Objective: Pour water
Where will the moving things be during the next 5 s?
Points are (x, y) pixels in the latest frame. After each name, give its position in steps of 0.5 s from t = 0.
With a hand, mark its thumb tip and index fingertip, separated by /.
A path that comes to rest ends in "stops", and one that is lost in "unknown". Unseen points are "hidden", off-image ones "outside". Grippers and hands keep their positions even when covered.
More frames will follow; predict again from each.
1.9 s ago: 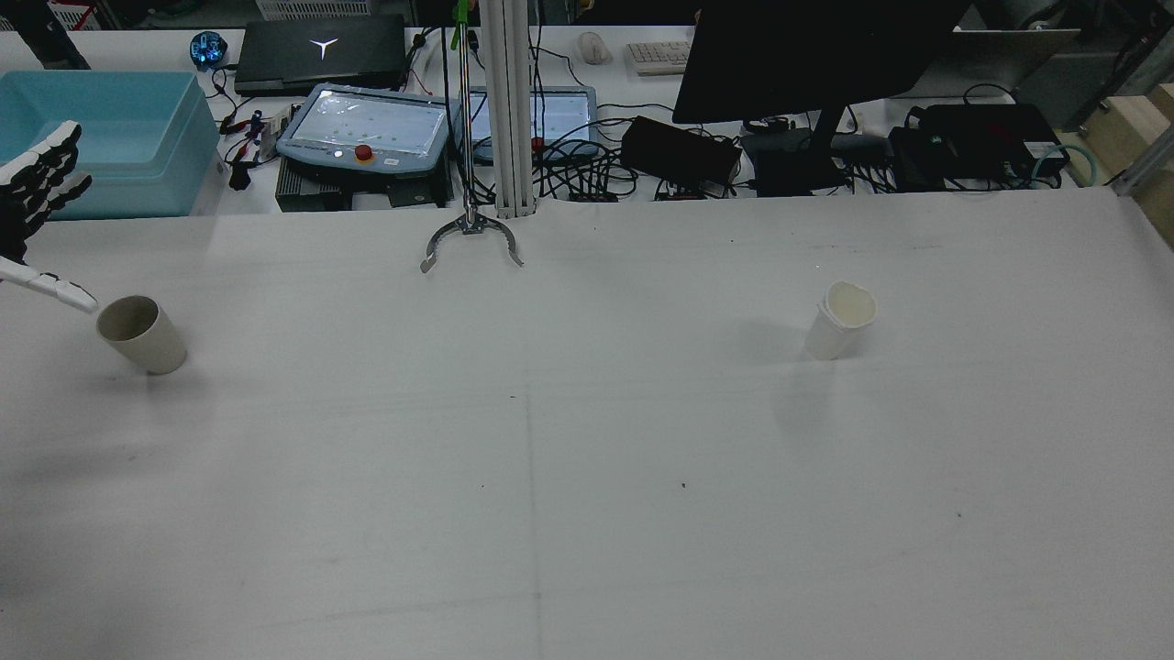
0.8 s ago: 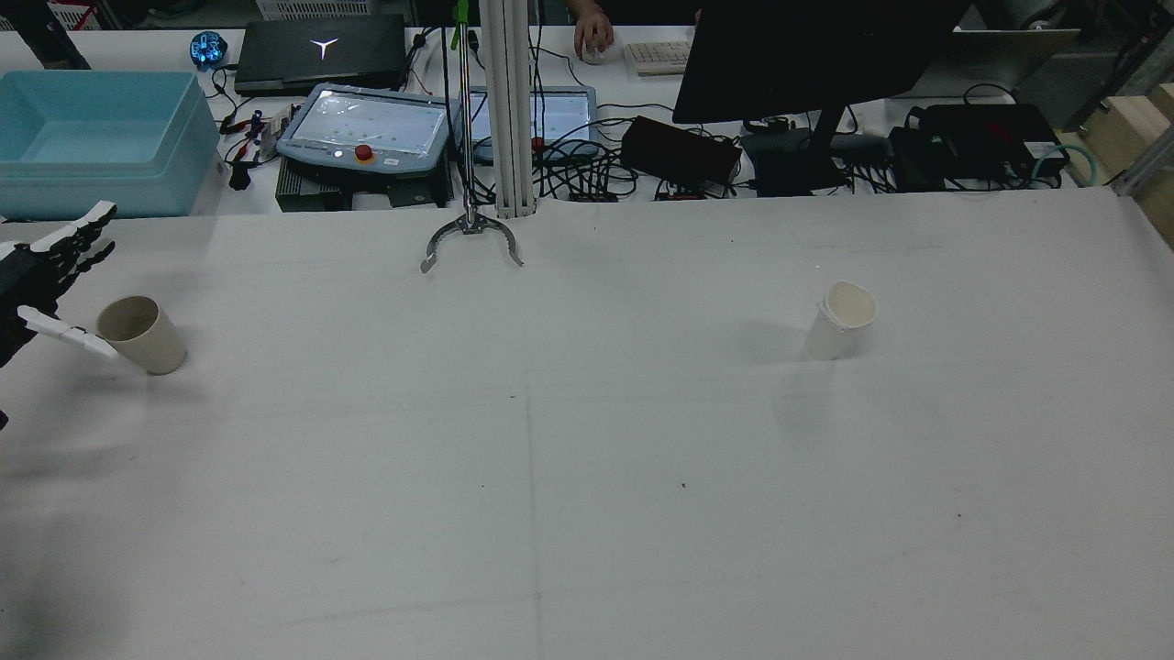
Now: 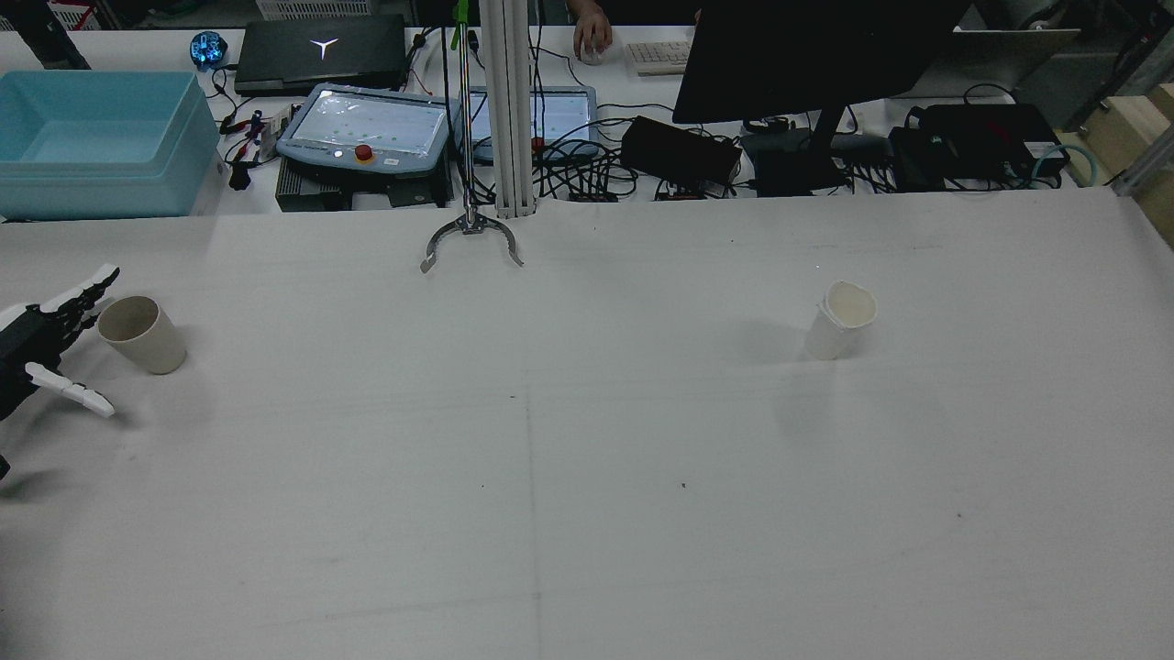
beige cup: (141, 334) (148, 331) (153, 328) (147, 332) (140, 339) (115, 317) (51, 251) (58, 255) (83, 272) (101, 286) (102, 292)
left robot hand: (112, 412)/(116, 268) (165, 408)/(172, 271) (174, 400)/(181, 269) (174, 394)/(182, 276) (176, 389)/(185, 289) (157, 362)/(161, 280) (106, 282)/(114, 240) (112, 287)/(120, 246) (136, 305)/(147, 261) (152, 321)/(165, 275) (150, 326)/(165, 281)
right robot hand: outside outside outside outside outside outside outside outside outside (1046, 248)/(1056, 154) (895, 308)/(897, 220)
human hand: (607, 44)/(591, 53) (605, 44)/(589, 53) (606, 44)/(589, 53) (609, 43)/(588, 51) (609, 34)/(588, 42) (602, 7)/(594, 20) outside outside outside outside (466, 18)/(475, 37)

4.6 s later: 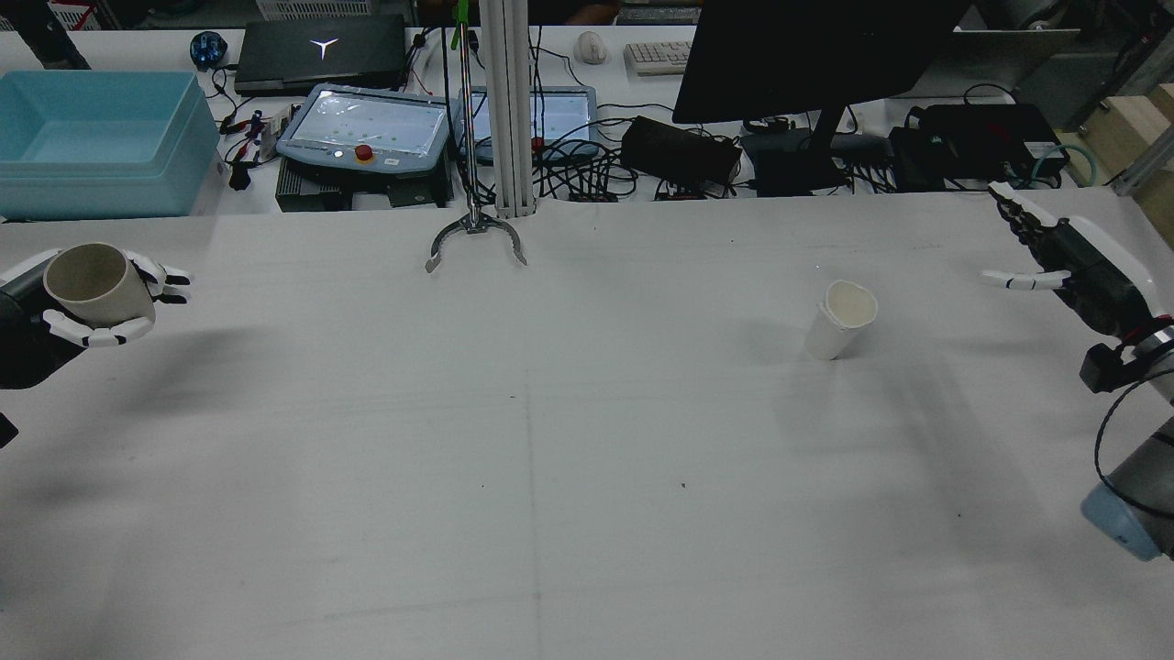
right robot hand: (983, 275)/(992, 185) (871, 317)/(870, 229) (851, 332)/(851, 245) (857, 326)/(855, 243) (864, 319)/(858, 240) (908, 301)/(927, 215) (883, 314)/(902, 229) (859, 328)/(878, 244) (841, 334)/(858, 252) (819, 341)/(833, 263) (823, 334)/(829, 254)

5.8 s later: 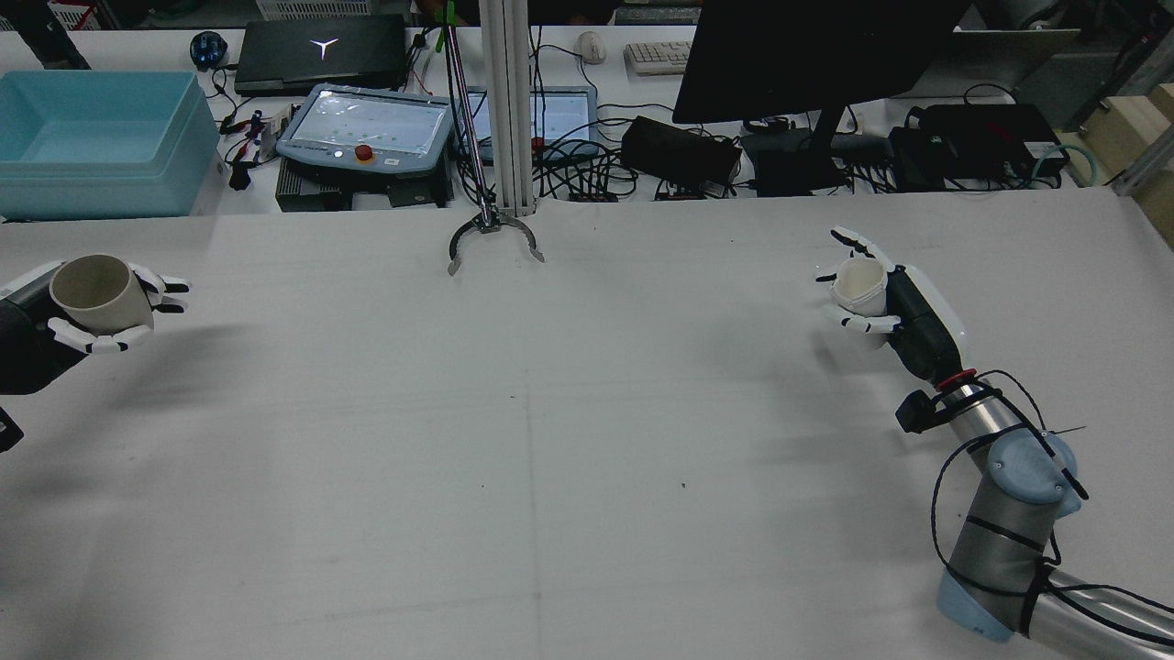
beige cup: (103, 297) (257, 315) (412, 333) (555, 350) (565, 347) (571, 345) (613, 382) (580, 358) (404, 329) (195, 301) (21, 312)
white paper cup: (857, 293) (827, 262) (798, 231) (768, 206) (733, 265) (730, 268) (717, 258) (755, 251) (852, 244) (961, 236) (989, 236)
left robot hand: (149, 330)/(163, 288) (296, 353)/(311, 311) (442, 375)/(460, 334) (578, 396)/(597, 355) (587, 394)/(607, 352) (593, 391)/(615, 349) (635, 431)/(657, 387) (605, 407)/(626, 363) (435, 373)/(455, 330) (232, 337)/(252, 295) (52, 344)/(63, 298)
right robot hand: (840, 315)/(833, 229) (815, 296)/(788, 195) (790, 276)/(742, 161) (765, 263)/(698, 135) (739, 317)/(659, 193) (734, 317)/(661, 192) (720, 304)/(652, 182) (754, 299)/(698, 174) (836, 283)/(806, 169) (928, 264)/(927, 165) (954, 261)/(958, 167)

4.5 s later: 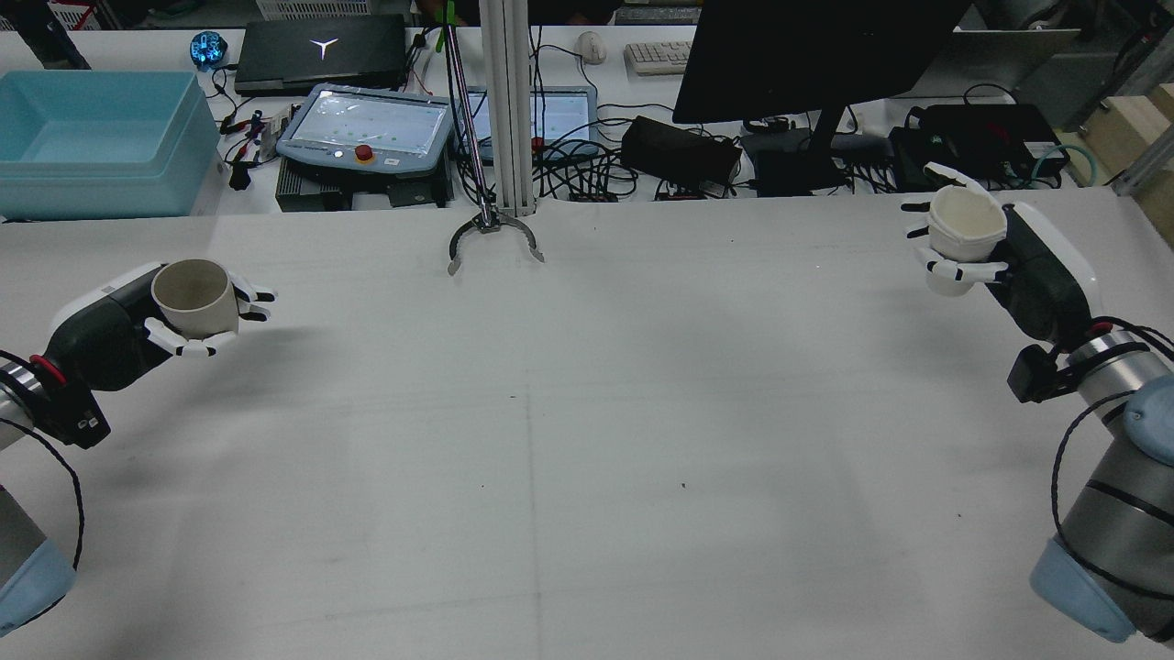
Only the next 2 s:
beige cup: (196, 301) (22, 312) hidden hidden (0, 363)
white paper cup: (961, 236) (989, 236) (978, 228) (970, 225) (962, 222)
left robot hand: (233, 337)/(253, 295) (53, 344)/(64, 298) outside outside outside
right robot hand: (928, 264)/(926, 165) (954, 261)/(957, 167) (943, 255)/(947, 158) (936, 254)/(938, 154) (930, 253)/(929, 151)

